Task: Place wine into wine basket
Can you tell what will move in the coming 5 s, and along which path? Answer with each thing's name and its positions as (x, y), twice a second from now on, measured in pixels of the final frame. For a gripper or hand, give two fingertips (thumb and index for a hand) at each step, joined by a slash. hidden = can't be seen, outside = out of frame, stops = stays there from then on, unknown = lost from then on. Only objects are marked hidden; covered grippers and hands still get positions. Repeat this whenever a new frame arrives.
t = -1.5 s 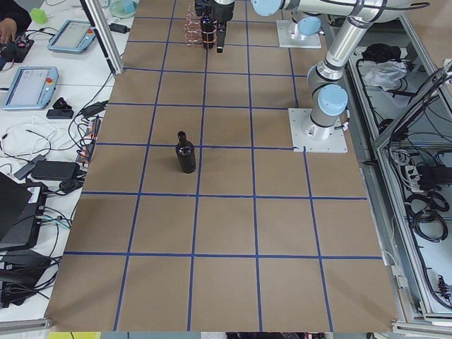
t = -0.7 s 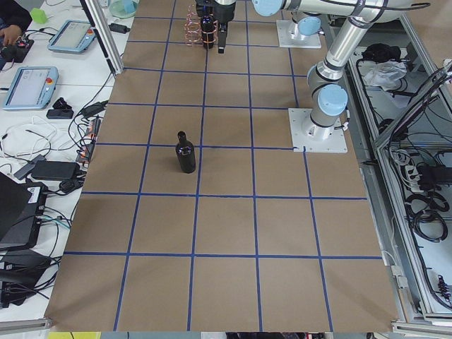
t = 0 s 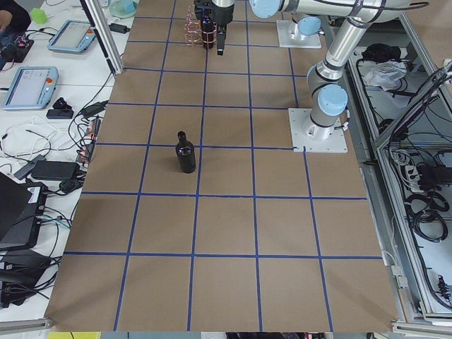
person's hand: (6, 27)/(1, 30) (6, 32)/(1, 35) (7, 36)/(1, 41) (7, 40)/(1, 44) (5, 39)/(1, 42) outside outside outside outside outside outside
robot's left gripper: (220, 55)/(221, 40) (220, 55)/(221, 40) (218, 58)/(220, 43) (207, 79)/(210, 63) (190, 104)/(194, 86) (182, 125)/(187, 107) (180, 139)/(185, 120) (178, 146)/(183, 127) (179, 148)/(183, 129) (180, 148)/(184, 131) (183, 145)/(184, 138)

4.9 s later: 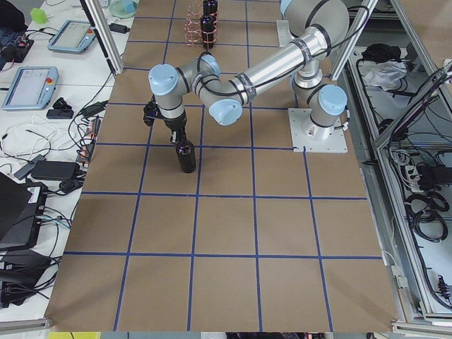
dark wine bottle: (186, 155) (187, 139) (189, 123) (197, 103) (211, 80) (224, 70) (235, 70) stops
robot's left gripper: (182, 144)/(184, 137) (185, 144)/(186, 137) (186, 123)/(188, 117) (191, 87)/(192, 81) (208, 60)/(209, 55) (228, 54)/(229, 49) (234, 57)/(235, 52) (234, 58)/(235, 53) (234, 59)/(235, 55) (233, 60)/(235, 51) (224, 54)/(227, 41)

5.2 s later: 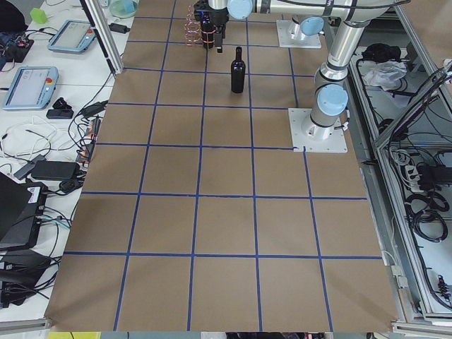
robot's left gripper: (219, 52)/(222, 39) (206, 68)/(205, 53) (200, 92)/(198, 76) (201, 104)/(197, 87) stops
robot's right gripper: outside (231, 9)/(232, 0) (236, 31)/(238, 22) (236, 48)/(239, 38) (236, 55)/(239, 44) (237, 57)/(239, 47) (239, 58)/(241, 49) (239, 58)/(241, 51) (238, 58)/(239, 53) (239, 57)/(239, 53) (239, 39)/(240, 35)

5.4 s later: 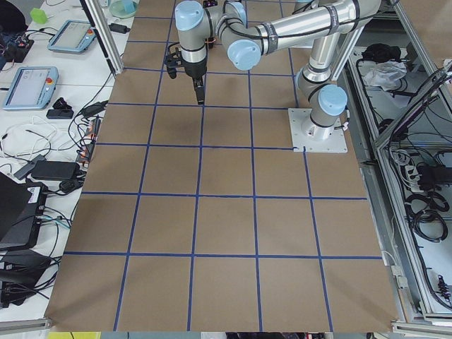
robot's left gripper: (201, 104)/(198, 87) (201, 93)/(199, 77) (204, 73)/(204, 58) (208, 68)/(209, 53) stops
robot's right gripper: (237, 4)/(238, 0) outside outside outside outside outside outside outside outside (207, 0)/outside outside

